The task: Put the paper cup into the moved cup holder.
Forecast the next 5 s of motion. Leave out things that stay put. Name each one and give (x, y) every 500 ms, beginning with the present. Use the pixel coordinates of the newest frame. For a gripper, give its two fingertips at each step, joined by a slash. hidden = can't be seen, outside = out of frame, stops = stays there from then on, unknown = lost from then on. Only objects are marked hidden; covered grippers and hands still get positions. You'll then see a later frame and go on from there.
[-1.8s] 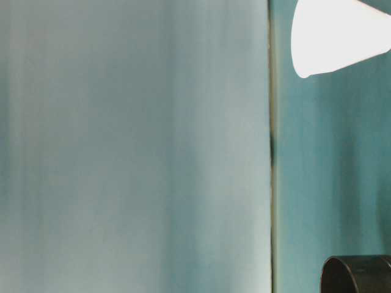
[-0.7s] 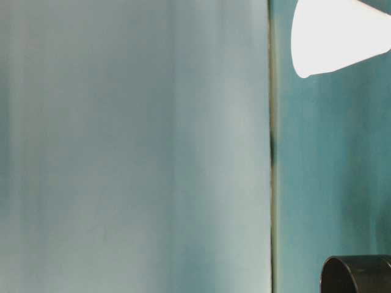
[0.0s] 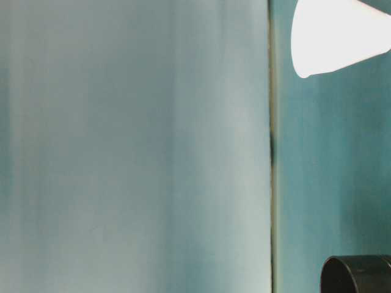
black cup holder with handle: (359, 283) (359, 283) (359, 283) (359, 283) (359, 283) (359, 282) (353, 272) (308, 198) (331, 138) (349, 128) (358, 128)
right gripper: outside outside outside outside outside outside outside (298, 225)/(305, 230) (331, 181)/(338, 185) (355, 171)/(362, 176) (369, 172)/(377, 175)

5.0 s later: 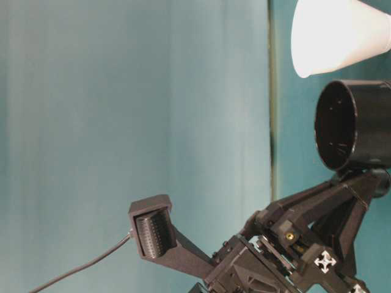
white paper cup: (334, 35) (334, 35) (334, 35) (334, 35) (334, 35) (334, 35) (334, 35) (334, 35) (284, 35) (232, 51) (225, 117)
right gripper: (369, 172)/(377, 175) (358, 171)/(383, 172) (349, 171)/(387, 174) (317, 207)/(351, 219) (291, 238)/(321, 257) (292, 245)/(321, 264) (292, 248)/(321, 268) (293, 251)/(321, 272) stops
left gripper: outside outside outside outside outside outside outside (326, 29)/(323, 27) (273, 29)/(269, 28) (219, 45)/(215, 44) (211, 110)/(207, 108)

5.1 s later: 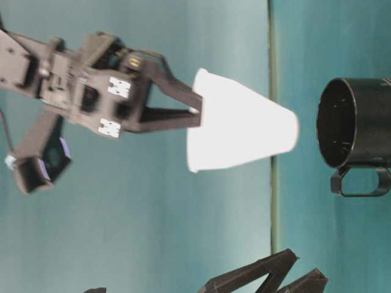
white paper cup: (237, 122) (295, 120) (318, 120) (320, 121) (326, 122) stops
left gripper: (222, 115)/(219, 114) (282, 114)/(278, 113) (306, 114)/(303, 113) (309, 116)/(305, 115) (316, 125)/(300, 111) (317, 128)/(299, 110) (306, 129)/(288, 111) (256, 119)/(250, 101) (219, 98)/(222, 82) (209, 97)/(215, 81) (208, 95)/(215, 80)

